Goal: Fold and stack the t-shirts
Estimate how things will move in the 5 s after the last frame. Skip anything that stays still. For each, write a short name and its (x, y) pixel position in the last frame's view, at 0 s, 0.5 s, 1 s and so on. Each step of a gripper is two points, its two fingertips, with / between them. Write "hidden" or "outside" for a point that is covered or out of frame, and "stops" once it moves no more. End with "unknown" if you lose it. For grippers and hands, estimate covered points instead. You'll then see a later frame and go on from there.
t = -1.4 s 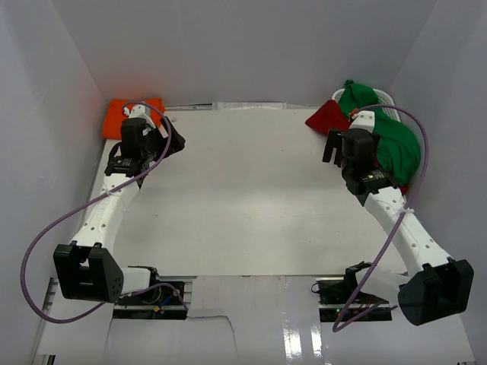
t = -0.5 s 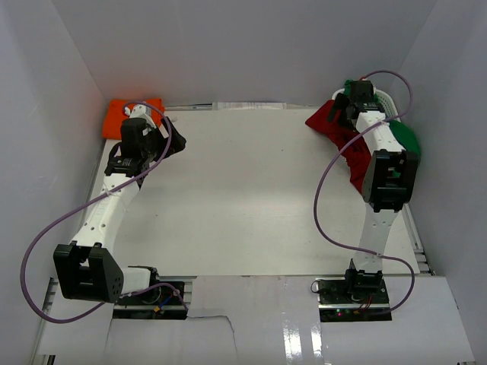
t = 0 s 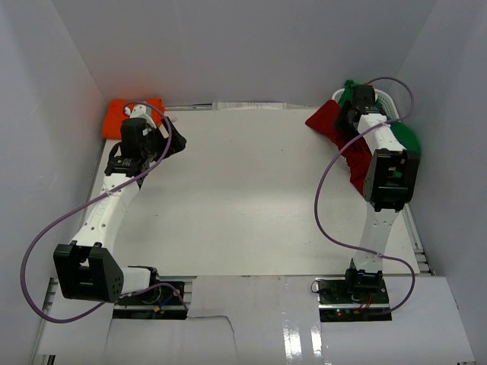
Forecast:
dark red t-shirt: (356, 152) (336, 149) (316, 147) (254, 129) (283, 140) (218, 232) (215, 238) stops
green t-shirt: (384, 128) (368, 134) (351, 141) (291, 148) (277, 163) (278, 162) (278, 162) (278, 162) (287, 165) (330, 158) (337, 159)
white plastic laundry basket: (368, 125) hidden hidden (307, 132) (301, 133) (306, 132) (308, 132) (309, 132) (347, 158) (376, 160) (379, 160)
robot's left gripper: (164, 149)/(185, 140) (164, 149)/(185, 140) (164, 149)/(185, 140) (164, 149)/(185, 140) (175, 159)/(195, 151) (172, 158)/(192, 149) (165, 155)/(186, 145) stops
robot's right gripper: (338, 130)/(350, 135) (344, 124)/(344, 124) (316, 91)/(317, 91) (313, 72)/(313, 72) (288, 100)/(288, 100) (230, 142)/(246, 127) (256, 143)/(278, 133) (267, 149)/(274, 145) (298, 139)/(299, 139) (330, 126)/(348, 125) (285, 128)/(308, 120)

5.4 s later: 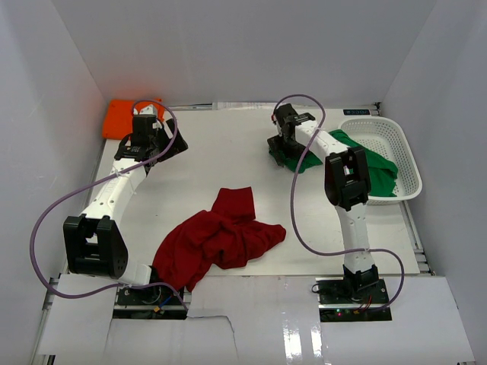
dark red t-shirt: (215, 239) (215, 239) (215, 239) (215, 239) (215, 239) (215, 239) (215, 239) (215, 239) (215, 239) (214, 236) (226, 222)
green t-shirt: (339, 159) (341, 158) (362, 147) (356, 155) (350, 163) (350, 137) (353, 126) stops
white plastic laundry basket: (379, 160) (379, 160) (379, 160) (377, 160) (376, 160) (370, 136) (371, 127) stops
robot's left gripper: (165, 155)/(186, 145) (165, 156)/(186, 146) (165, 156)/(186, 146) (168, 156)/(189, 147) (171, 156)/(192, 148) (170, 156)/(192, 148) (170, 157)/(191, 149) (167, 178)/(189, 167) (146, 180)/(166, 165) (147, 180)/(167, 165) (151, 176)/(171, 163)
robot's right gripper: (284, 165)/(304, 157) (305, 149)/(305, 149) (364, 118)/(385, 121) (336, 168)/(361, 168) (342, 180)/(343, 180) (341, 155)/(343, 155) (338, 122)/(360, 118) (270, 180)/(287, 172) (248, 220)/(259, 210) (243, 215)/(243, 215) (275, 146)/(275, 146)

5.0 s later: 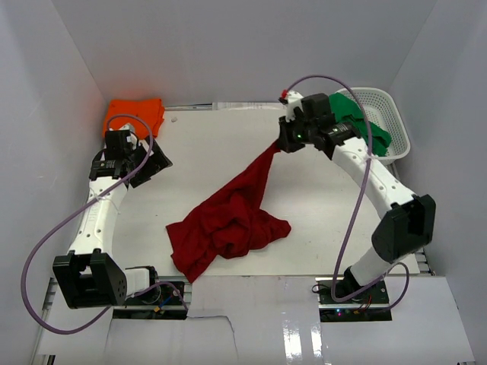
dark red t-shirt: (228, 221) (231, 219) (232, 219) (232, 220) (231, 218) (227, 169) (224, 154) (227, 167) (203, 152) (178, 143) (194, 162)
robot's left gripper: (151, 176)/(171, 163) (183, 181)/(204, 173) (170, 204)/(190, 194) (171, 217)/(187, 209) (179, 213)/(179, 213) (171, 103)/(171, 103) (145, 162)/(145, 162) (140, 148)/(140, 148) (118, 83)/(118, 83) (8, 62)/(8, 62) (116, 78)/(116, 78)
robot's right gripper: (275, 146)/(275, 146) (294, 174)/(294, 174) (301, 182)/(301, 182) (301, 182)/(301, 182) (299, 182)/(299, 182) (283, 104)/(283, 104) (298, 175)/(298, 175) (294, 196)/(294, 196) (279, 137)/(279, 137) (279, 96)/(279, 96) (307, 108)/(307, 108)

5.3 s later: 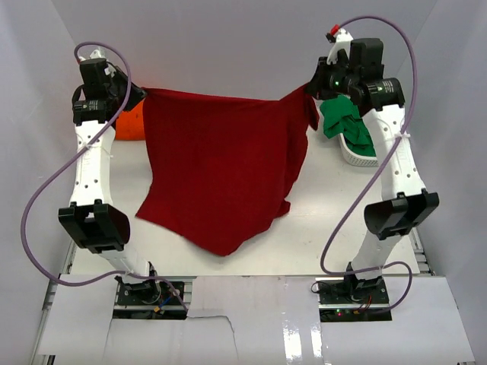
dark red t-shirt: (221, 163) (213, 157) (211, 175) (208, 183) (208, 184) (208, 184) (215, 172) (232, 146) (255, 176) (259, 215) (223, 151)
robot's left gripper: (145, 92)/(145, 92) (126, 135)/(126, 135) (129, 186)/(129, 186) (126, 191)/(126, 191) (126, 193)/(126, 193) (125, 193)/(125, 193) (129, 185)/(129, 185) (133, 140)/(133, 140) (81, 125)/(81, 125) (91, 99)/(91, 99) (137, 68)/(137, 68)
robot's right gripper: (305, 89)/(305, 89) (248, 183)/(248, 183) (242, 247)/(251, 240) (255, 233)/(267, 227) (262, 231)/(273, 227) (265, 229)/(271, 227) (272, 176)/(272, 176) (315, 98)/(315, 98) (424, 129)/(424, 129) (387, 75)/(387, 75) (315, 35)/(315, 35)

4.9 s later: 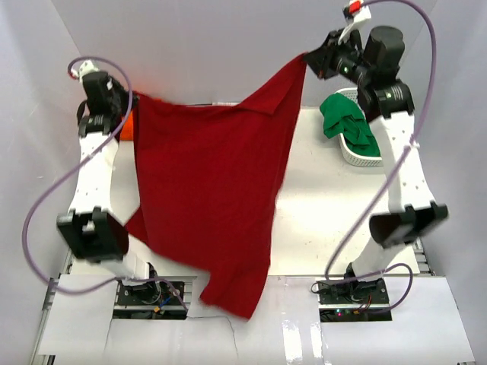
dark red t-shirt: (210, 183) (254, 76) (236, 136) (240, 173) (243, 181) (241, 177) (241, 172) (241, 169) (240, 167) stops
robot's left gripper: (134, 95)/(134, 95) (132, 65)/(132, 65) (161, 177)/(161, 177) (156, 208)/(156, 208) (156, 229)/(156, 229) (148, 213)/(148, 213) (148, 211)/(148, 211) (148, 203)/(148, 203) (148, 191)/(148, 191) (150, 186)/(151, 186) (147, 176)/(167, 163)
robot's right gripper: (305, 55)/(305, 55) (344, 23)/(344, 23) (288, 183)/(288, 183) (307, 223)/(307, 223) (316, 227)/(316, 227) (316, 201)/(316, 201) (309, 177)/(309, 177) (302, 165)/(302, 165) (301, 158)/(301, 158) (297, 148)/(302, 148) (283, 163)/(300, 162)

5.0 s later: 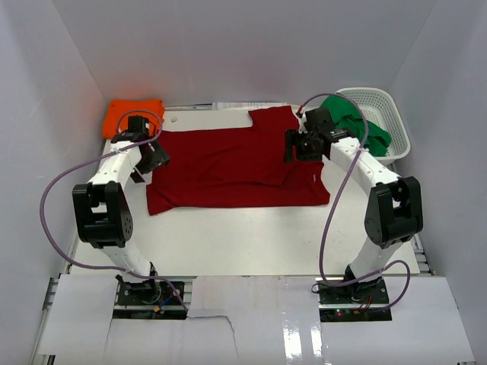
robot's left gripper: (145, 180)/(165, 166) (154, 184)/(176, 174) (136, 208)/(156, 195) (134, 213)/(155, 200) (137, 215)/(158, 203) (147, 215)/(166, 200) (151, 213)/(168, 198) (144, 210)/(162, 198) (145, 184)/(166, 171) (155, 150)/(174, 137) (162, 122)/(180, 112)
robot's right gripper: (284, 161)/(301, 160) (275, 182)/(288, 182) (274, 187)/(275, 186) (246, 152)/(257, 152) (255, 162)/(270, 160) (294, 195)/(299, 194) (304, 198)/(308, 198) (314, 197)/(317, 196) (305, 176)/(318, 175) (283, 131)/(301, 131) (276, 107)/(291, 106)

